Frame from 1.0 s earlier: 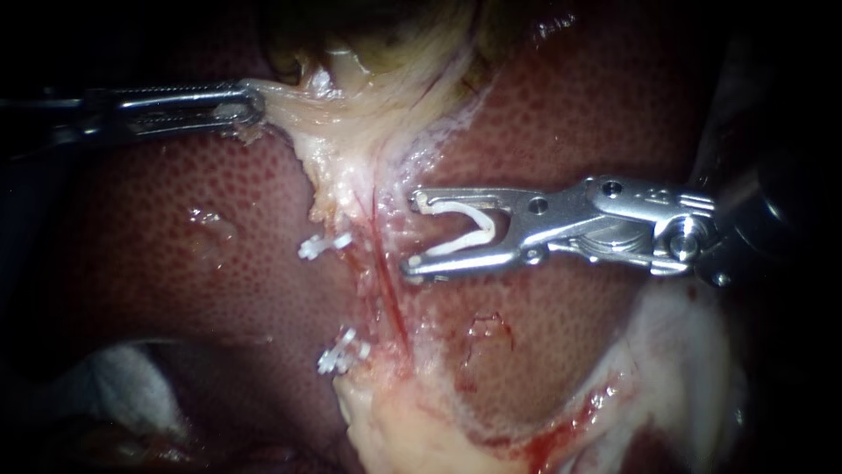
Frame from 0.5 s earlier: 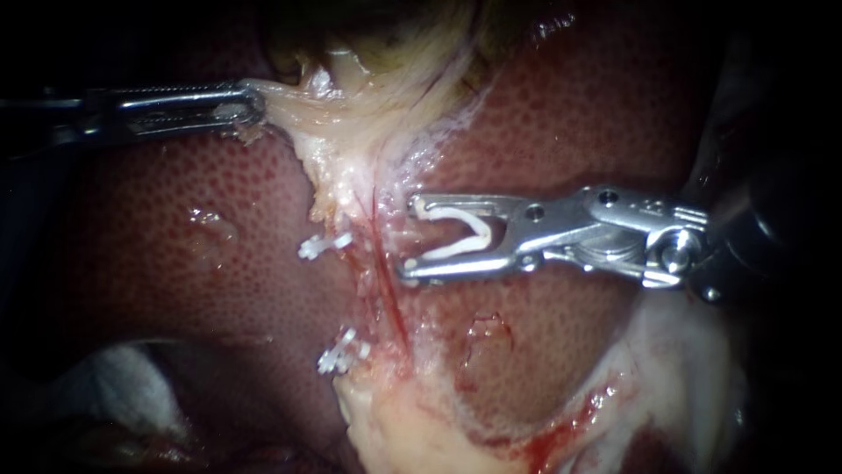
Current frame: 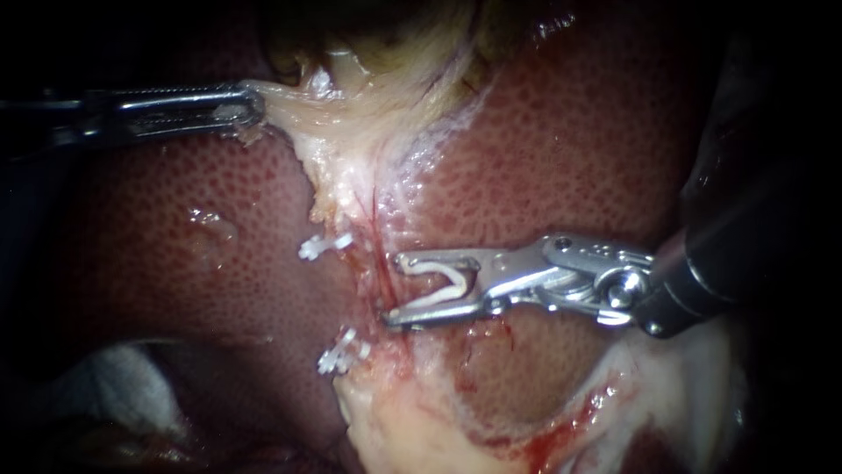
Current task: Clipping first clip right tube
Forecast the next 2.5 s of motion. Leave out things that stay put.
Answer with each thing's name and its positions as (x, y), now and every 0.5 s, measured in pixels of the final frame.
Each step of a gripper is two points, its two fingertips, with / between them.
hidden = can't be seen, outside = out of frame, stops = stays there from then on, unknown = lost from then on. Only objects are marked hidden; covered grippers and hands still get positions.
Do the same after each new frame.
white surgical clip: (430, 287) (421, 313) (404, 338) stops
right gripper: (396, 262)/(382, 320) (393, 291)/(380, 346) (374, 315)/(364, 370) (369, 333)/(362, 361) (366, 340)/(360, 356) (366, 341)/(359, 355)

